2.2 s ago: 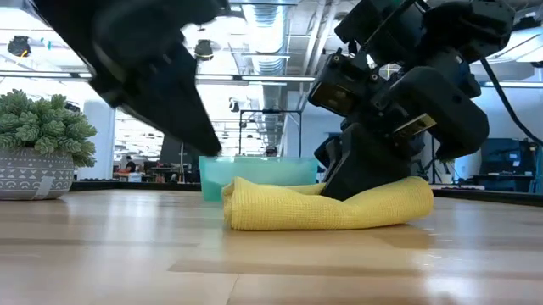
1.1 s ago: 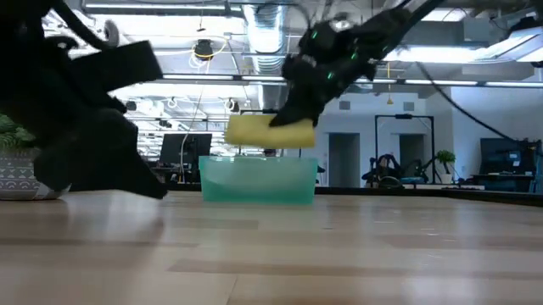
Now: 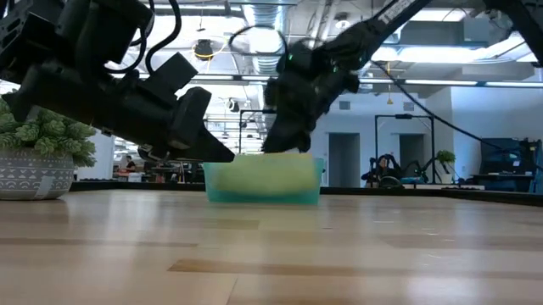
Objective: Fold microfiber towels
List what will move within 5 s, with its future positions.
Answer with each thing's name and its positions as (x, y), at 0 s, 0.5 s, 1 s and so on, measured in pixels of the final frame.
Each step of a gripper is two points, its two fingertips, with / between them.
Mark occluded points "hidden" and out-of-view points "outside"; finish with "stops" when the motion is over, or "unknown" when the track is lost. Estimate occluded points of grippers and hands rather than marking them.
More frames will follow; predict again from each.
yellow microfiber towel: (266, 175) (267, 176) (268, 176) (268, 178) (267, 181) (269, 181) (270, 181) (270, 181) (270, 181) (270, 180) (279, 179)
translucent teal plastic bin: (263, 180) (264, 180) (266, 180) (266, 180) (264, 180) (264, 180) (265, 180) (265, 180) (265, 180) (265, 180) (274, 180)
robot's left gripper: (232, 159)/(232, 159) (231, 160)/(231, 160) (231, 161)/(231, 161) (232, 162)/(232, 162) (230, 165)/(230, 165) (230, 166)/(230, 166) (230, 166)/(230, 166) (230, 166)/(230, 166) (230, 166)/(230, 166) (215, 152)/(215, 152) (210, 156)/(210, 156)
robot's right gripper: (266, 154)/(268, 162) (263, 146)/(262, 150) (259, 173)/(260, 175) (245, 136)/(246, 145) (232, 182)/(233, 184) (258, 142)/(260, 149) (286, 181)/(286, 182) (254, 144)/(256, 146) (260, 160)/(260, 160) (282, 167)/(282, 167) (316, 182)/(315, 183)

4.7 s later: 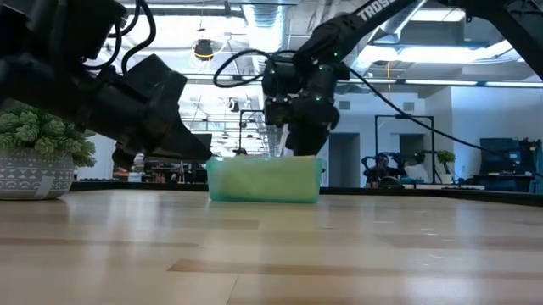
yellow microfiber towel: (270, 180) (285, 178) (285, 178) (298, 179) (320, 178) (329, 178) (328, 178) (327, 178) (324, 178) (313, 178) (313, 178)
translucent teal plastic bin: (265, 180) (281, 180) (281, 180) (292, 180) (310, 180) (317, 180) (316, 180) (315, 180) (313, 180) (305, 180) (304, 180)
robot's right gripper: (295, 176)/(294, 176) (308, 166)/(308, 166) (267, 164)/(267, 164) (289, 191)/(289, 191) (277, 156)/(277, 157) (257, 176)/(257, 177) (286, 137)/(286, 138) (323, 190)/(323, 190) (266, 139)/(266, 139) (249, 164)/(249, 164) (272, 189)/(272, 189)

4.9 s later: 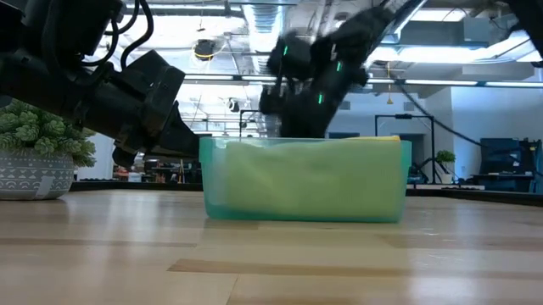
yellow microfiber towel: (313, 178) (311, 178) (308, 178) (302, 178) (280, 178) (269, 178) (275, 179) (275, 179) (256, 179) (249, 179) (248, 179)
translucent teal plastic bin: (305, 180) (302, 180) (300, 180) (298, 180) (294, 180) (295, 180) (306, 180) (306, 180) (301, 180) (296, 180) (295, 180)
robot's right gripper: (273, 170)/(273, 170) (273, 145)/(273, 145) (289, 145)/(288, 146) (285, 143)/(285, 145) (285, 179)/(285, 178) (338, 182)/(340, 182) (335, 154)/(343, 156) (370, 132)/(359, 140) (276, 170)/(276, 170) (256, 149)/(257, 149) (305, 128)/(305, 128)

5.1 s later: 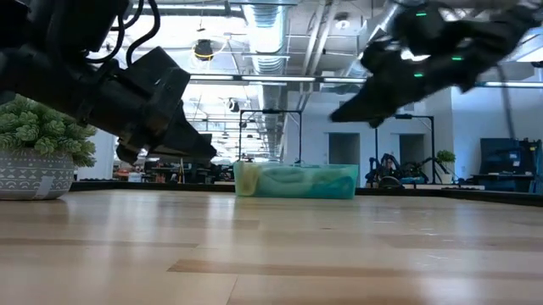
robot's left gripper: (214, 155)/(214, 155) (251, 126)/(251, 126) (269, 113)/(269, 113) (259, 69)/(259, 69) (202, 56)/(202, 56) (168, 43)/(168, 43) (136, 47)/(136, 47) (137, 64)/(137, 64) stops
robot's right gripper: (323, 120)/(323, 121) (393, 88)/(392, 89) (449, 66)/(448, 67) (444, 63)/(442, 65) (437, 76)/(435, 77) (428, 75)/(426, 76) (427, 76)/(426, 77) (426, 83)/(424, 84) stops

